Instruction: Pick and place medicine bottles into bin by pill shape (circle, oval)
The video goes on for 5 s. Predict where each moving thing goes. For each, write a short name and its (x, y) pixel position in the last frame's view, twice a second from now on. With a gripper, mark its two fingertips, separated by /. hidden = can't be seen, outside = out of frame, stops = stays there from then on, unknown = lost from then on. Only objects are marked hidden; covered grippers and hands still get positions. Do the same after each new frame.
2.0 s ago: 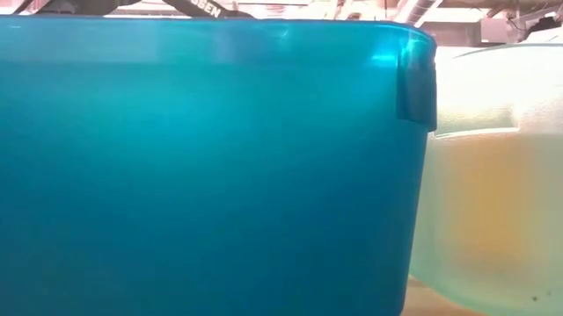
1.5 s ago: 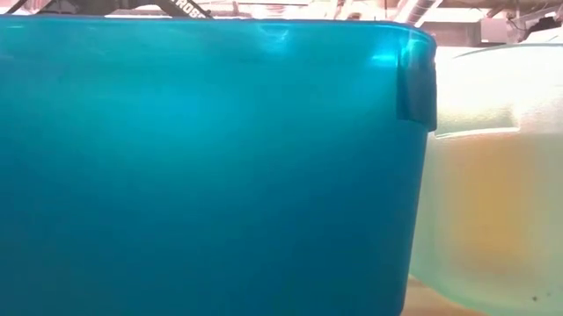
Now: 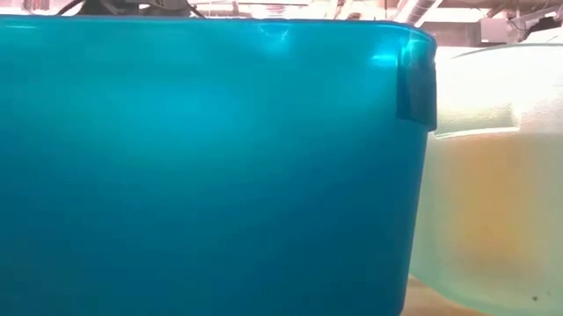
amber medicine bottle: (489, 200) (489, 200) (489, 200) (489, 200) (489, 200) (495, 199) (496, 198) (496, 198) (487, 196) (488, 192) (500, 188)
black robot gripper: outside outside outside outside (506, 92)/(554, 92) (516, 92)/(558, 92) (522, 89)/(561, 89) (526, 88)/(561, 88) (515, 93)/(560, 93) (498, 98)/(557, 98) (484, 101)/(554, 101)

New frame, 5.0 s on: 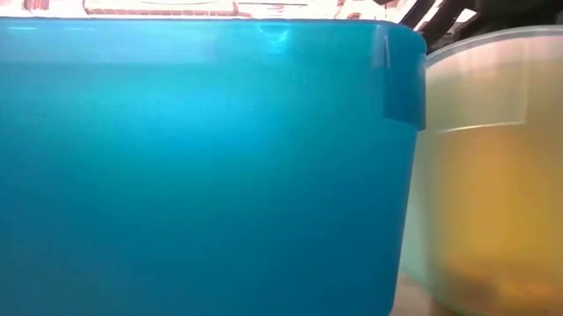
blue plastic bin: (204, 164) (202, 164) (202, 164) (199, 164) (188, 163) (178, 162) stops
translucent pale green bin: (489, 176) (488, 176) (488, 176) (486, 172) (475, 166) (466, 162) (465, 162) stops
amber medicine bottle: (500, 188) (501, 188) (501, 188) (504, 184) (511, 181) (516, 179) (521, 179) (537, 181) (545, 184) stops
black robot gripper: (484, 101)/(554, 101) (484, 101)/(554, 101) (488, 97)/(556, 97) (491, 87)/(558, 87) outside outside outside outside outside outside outside

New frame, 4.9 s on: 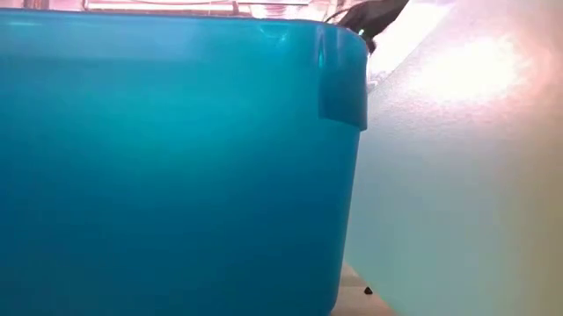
amber medicine bottle: (545, 184) (545, 184) (545, 184) (545, 184) (530, 177) (507, 167) stops

